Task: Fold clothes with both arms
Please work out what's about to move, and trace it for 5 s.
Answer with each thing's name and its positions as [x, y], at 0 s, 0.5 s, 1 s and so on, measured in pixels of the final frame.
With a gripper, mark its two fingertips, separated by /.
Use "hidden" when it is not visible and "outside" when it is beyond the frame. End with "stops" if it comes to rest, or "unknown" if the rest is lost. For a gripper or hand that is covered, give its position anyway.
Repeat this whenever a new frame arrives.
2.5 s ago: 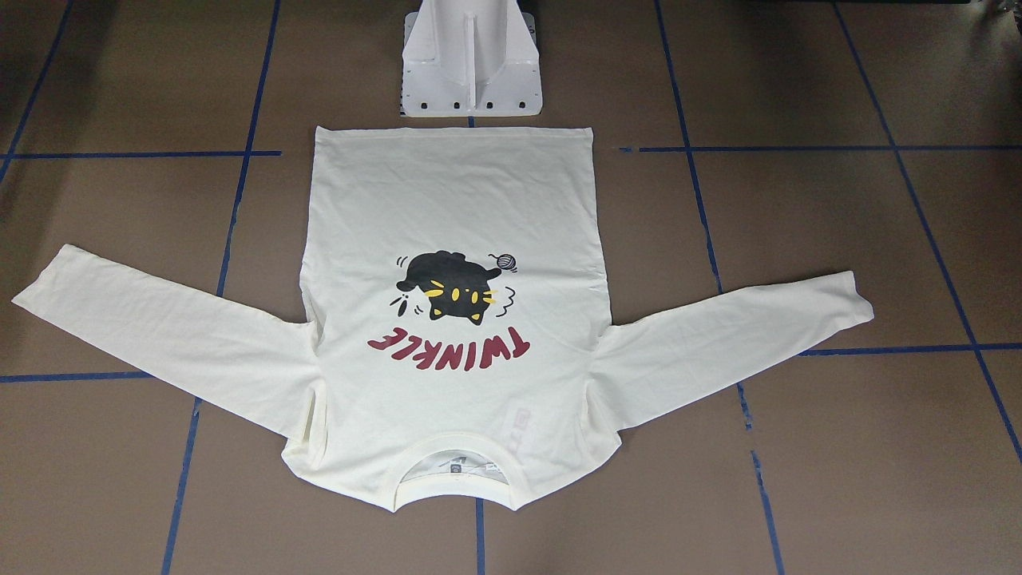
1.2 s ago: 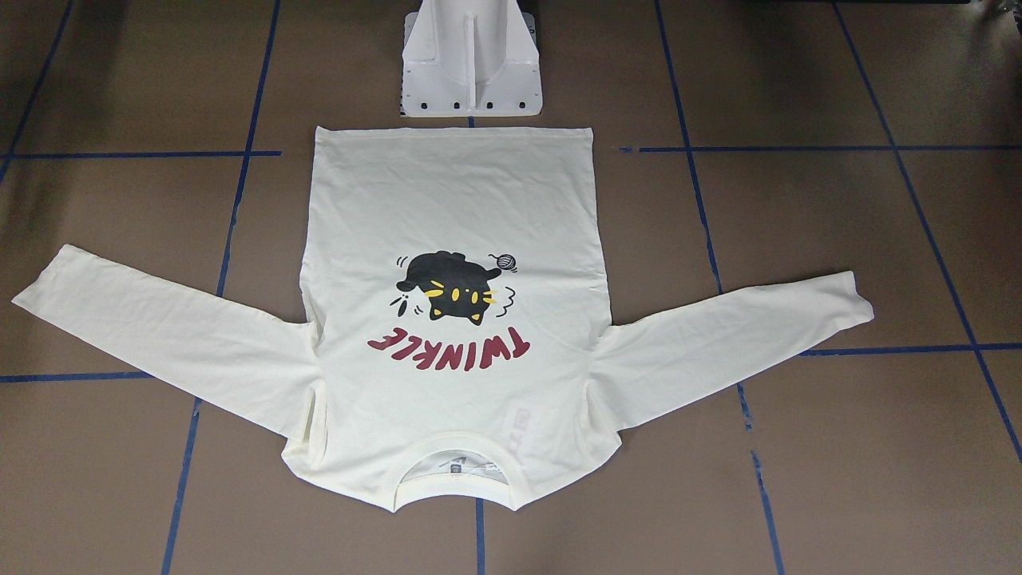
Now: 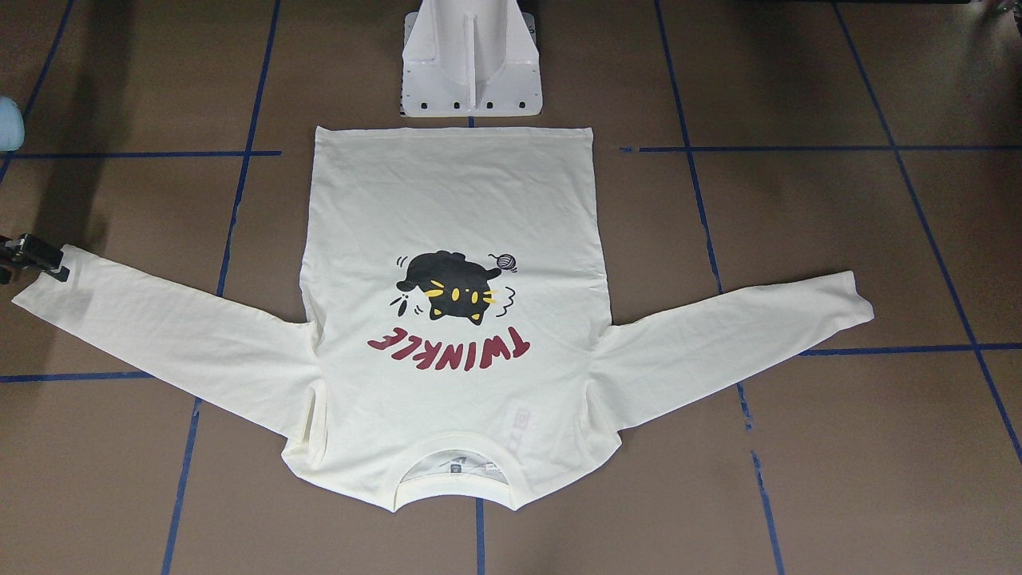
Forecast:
white long-sleeve shirt: [450, 323] [450, 323] [450, 323] [450, 323] [450, 323] [450, 323] [453, 323] [462, 323] [478, 324] [493, 325] [498, 326]
robot's right gripper: [67, 280]/[14, 282] [78, 270]/[25, 273] [80, 272]/[33, 275] [76, 271]/[45, 274] [71, 273]/[50, 274] [62, 276]/[60, 277] [68, 278]/[66, 278] [166, 324]/[164, 325] [378, 354]/[376, 355] [611, 307]/[608, 308] [599, 305]/[597, 306]

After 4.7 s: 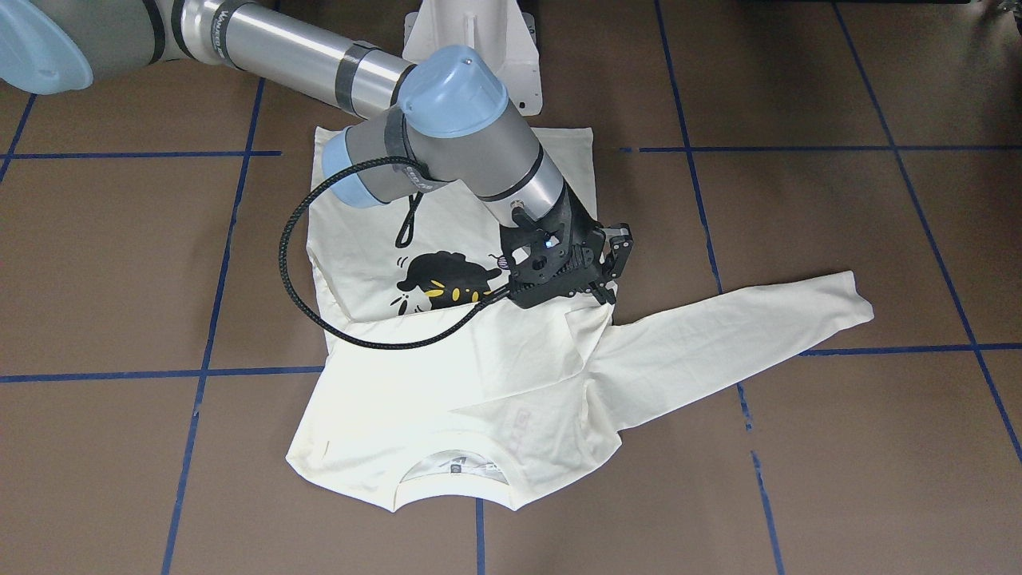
robot's left gripper: outside outside outside outside/[985, 280] [925, 285]/[882, 296] [887, 288]/[848, 303] [878, 288]/[839, 304] [877, 289]/[837, 305] [866, 293]/[834, 305] [853, 299]/[839, 304] [839, 298]/[838, 299]
robot's right gripper: [614, 302]/[612, 303] [605, 302]/[601, 304] [653, 279]/[609, 296] [555, 292]/[485, 298] [308, 300]/[232, 306] [204, 299]/[127, 308] [193, 298]/[117, 306] stops

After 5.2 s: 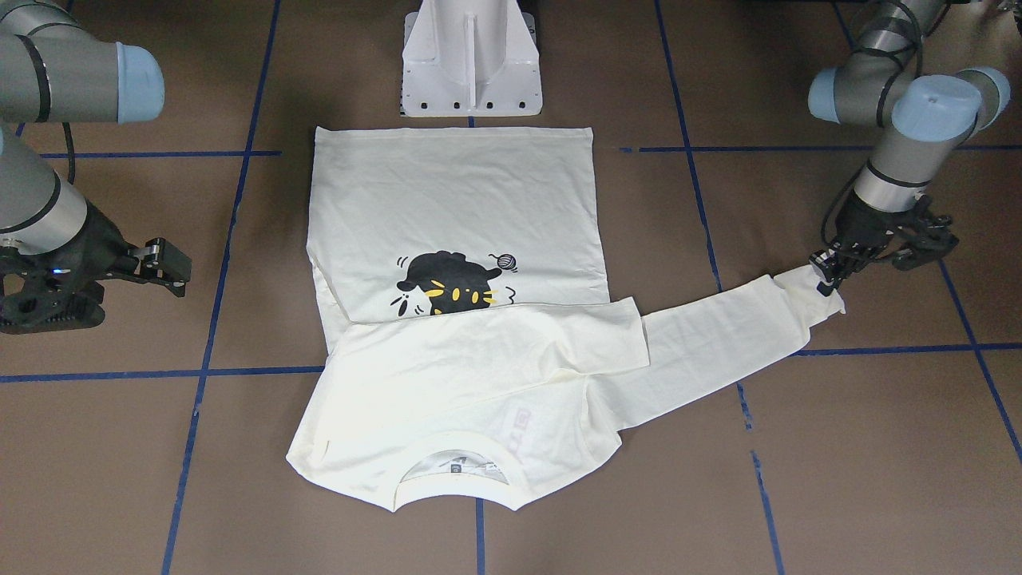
white long-sleeve shirt: [497, 326] [486, 324] [476, 323] [468, 322] [460, 320] [455, 319] stops
robot's left gripper: [825, 294]/[824, 294] [747, 299]/[746, 300] [697, 256]/[696, 256] [621, 193]/[620, 193] [494, 246]/[494, 247] [380, 320]/[380, 321] [343, 322]/[342, 322] [334, 307]/[307, 323] [413, 280]/[364, 299] [544, 236]/[492, 247] [599, 182]/[544, 185]
robot's right gripper: [181, 292]/[106, 299] [122, 278]/[51, 285] [93, 274]/[24, 280] [91, 277]/[23, 281] [91, 277]/[22, 282] [90, 278]/[22, 282] [91, 281]/[23, 285] [100, 288]/[32, 293] [159, 286]/[95, 289] [271, 240]/[217, 240] [350, 160]/[302, 158]

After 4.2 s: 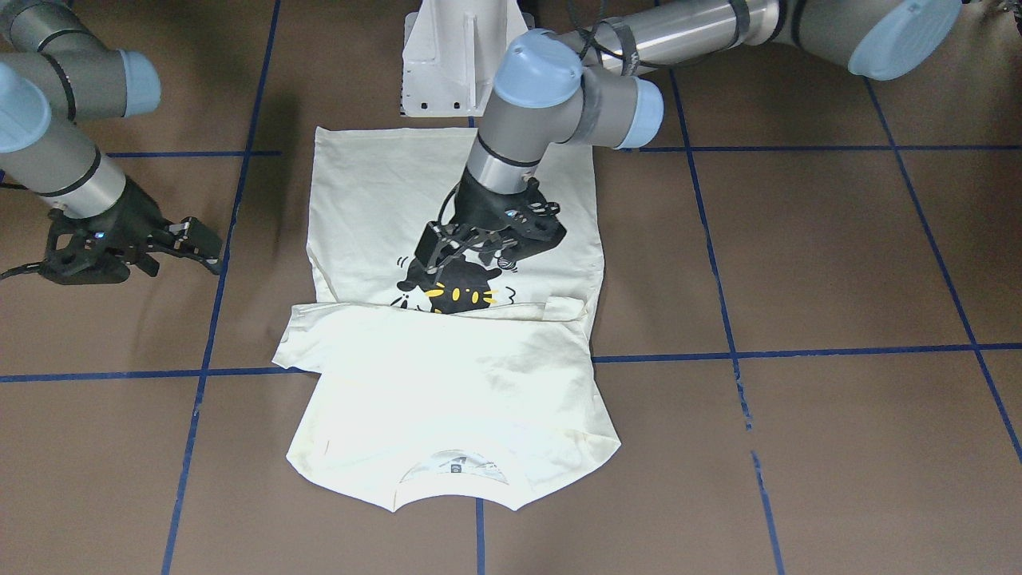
robot's left gripper: [474, 266]/[424, 283] [585, 200]/[531, 206] [602, 179]/[546, 181] [602, 179]/[546, 181] [600, 178]/[544, 180] [599, 178]/[543, 179] [601, 179]/[545, 181] [593, 162]/[544, 169] [583, 126]/[544, 138] [599, 127]/[566, 140] [599, 129]/[568, 141]
robot's right gripper: [216, 272]/[158, 275] [317, 196]/[266, 194] [361, 144]/[315, 141] [360, 141]/[314, 136] [348, 147]/[303, 141] [339, 149]/[313, 146] [329, 147]/[328, 147] [339, 136]/[338, 136] stops

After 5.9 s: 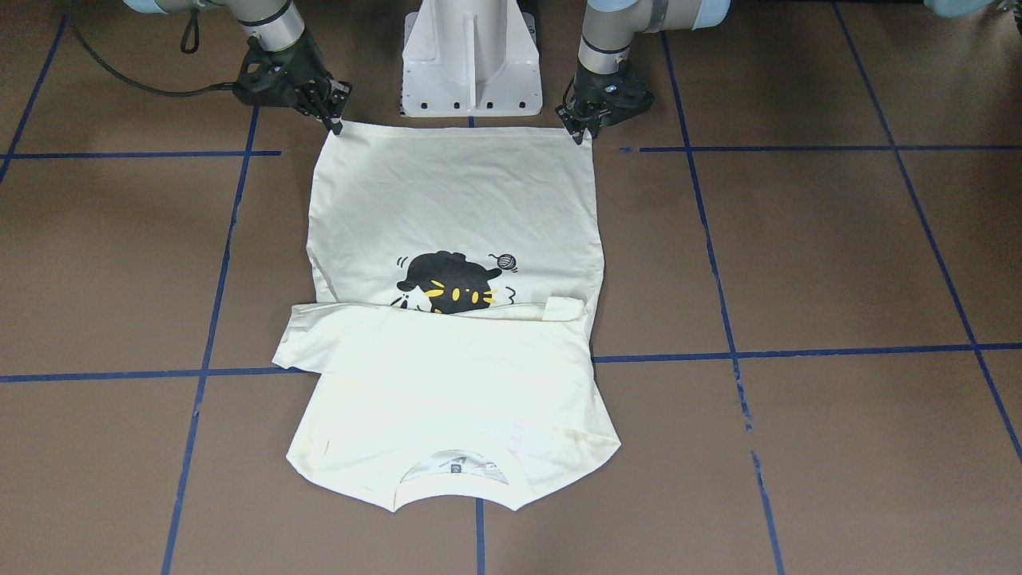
white long-sleeve shirt: [452, 319] [449, 277] [446, 235] [442, 192] [444, 220] [446, 250] [447, 273] [447, 279] stops
robot's left gripper: [586, 138]/[581, 140] [583, 127]/[582, 127] [581, 66]/[580, 67] [579, 12]/[577, 12] [589, 37]/[587, 37] [611, 116]/[610, 116] [632, 211]/[630, 211] [628, 281]/[627, 281] [618, 290]/[617, 291] [625, 293]/[593, 309] [639, 285]/[591, 310]
robot's right gripper: [338, 136]/[336, 136] [338, 123]/[337, 123] [321, 59]/[320, 59] [308, 17]/[307, 17] [318, 78]/[317, 78] [286, 156]/[285, 156] [281, 248]/[279, 248] [289, 309]/[287, 309] [305, 316]/[303, 316] [321, 316]/[284, 308] [314, 245]/[263, 239]

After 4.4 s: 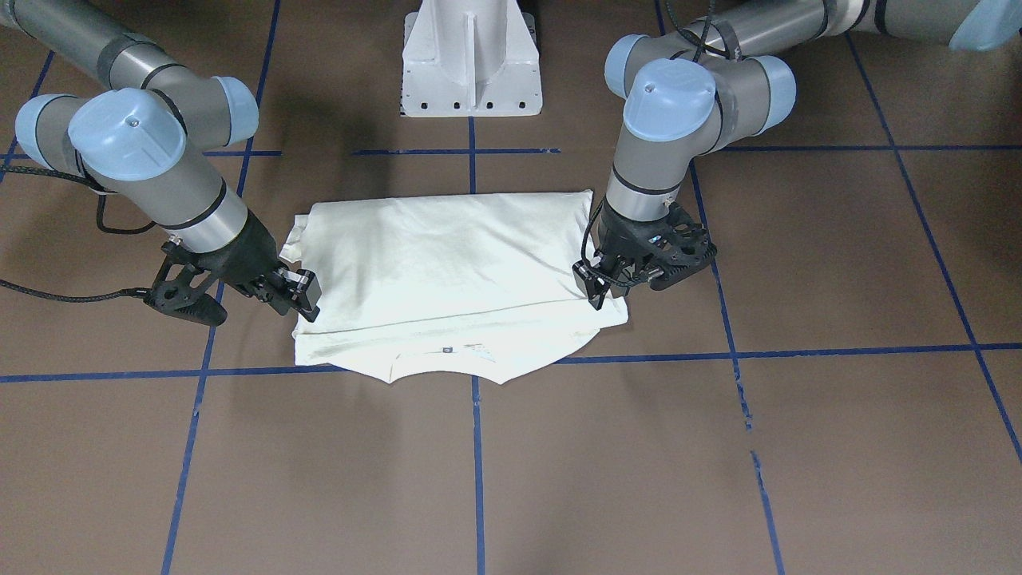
white long-sleeve shirt: [450, 283] [450, 283] [450, 283] [450, 283] [450, 283] [448, 281] [443, 277] [435, 269] [406, 229] [396, 219] [393, 217]
robot's left gripper: [616, 296]/[599, 304] [640, 287]/[592, 312] [640, 281]/[591, 305] [644, 282]/[595, 306] [640, 282]/[591, 305] [643, 282]/[594, 306] [643, 285]/[594, 309] [643, 285]/[594, 309] [640, 283]/[592, 306] [623, 270]/[574, 291] [576, 207]/[537, 227]
robot's right gripper: [316, 318]/[291, 313] [318, 263]/[267, 256] [331, 219]/[282, 215] [353, 209]/[309, 205] [346, 214]/[306, 210] [330, 211]/[310, 209] [321, 205]/[321, 205] [307, 182]/[307, 182] [310, 121]/[310, 121] [339, 86]/[324, 86] [365, 106]/[318, 110]

